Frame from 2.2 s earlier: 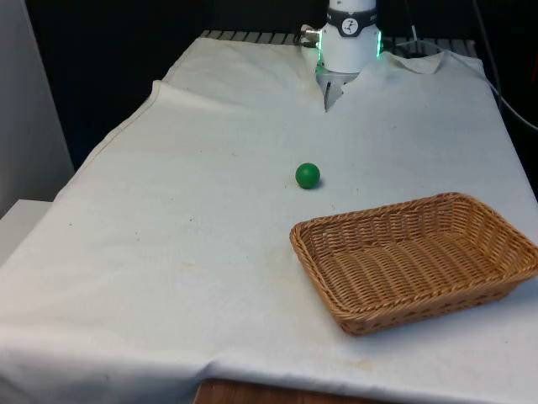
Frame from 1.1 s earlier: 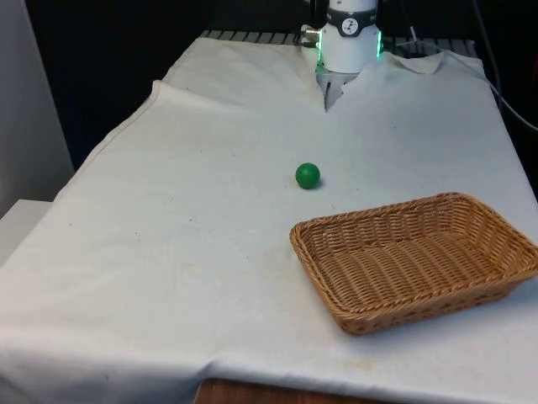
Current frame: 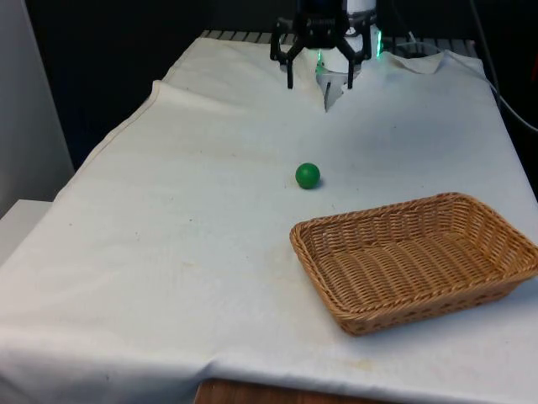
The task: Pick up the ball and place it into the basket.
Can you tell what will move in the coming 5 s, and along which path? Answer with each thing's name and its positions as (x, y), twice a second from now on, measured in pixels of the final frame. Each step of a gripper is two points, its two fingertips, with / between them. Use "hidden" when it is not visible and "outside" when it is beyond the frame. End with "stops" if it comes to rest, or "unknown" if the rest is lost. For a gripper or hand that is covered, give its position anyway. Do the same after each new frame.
green ball: (308, 176) (308, 176) (308, 176) (308, 176) (307, 176) (308, 173) (329, 150) (351, 124) (377, 98) (403, 81) (426, 90)
black two-finger gripper: (290, 87)/(350, 88) (282, 119)/(340, 120) (280, 147)/(335, 150) (280, 170)/(332, 173) (287, 179)/(324, 181) (293, 178)/(323, 180) (313, 157)/(344, 158) (335, 132)/(367, 132) (359, 106)/(394, 105) (385, 88)/(422, 88) (407, 97)/(445, 97)

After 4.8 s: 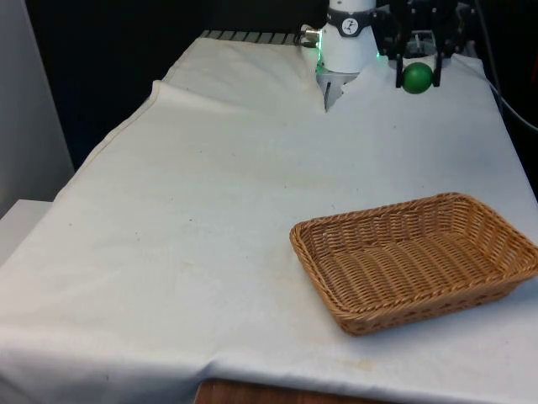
green ball: (417, 78) (439, 107) (457, 160) (476, 214) (472, 252) (468, 255) (467, 255) (465, 255) (466, 258) stops
black two-finger gripper: (398, 86)/(436, 85) (419, 114)/(459, 115) (438, 167)/(477, 169) (456, 220)/(496, 223) (454, 258)/(493, 262) (449, 260)/(492, 264) (443, 239)/(502, 243) (438, 218)/(512, 221) (441, 177)/(518, 179) (424, 151)/(501, 152) (403, 128)/(477, 128)

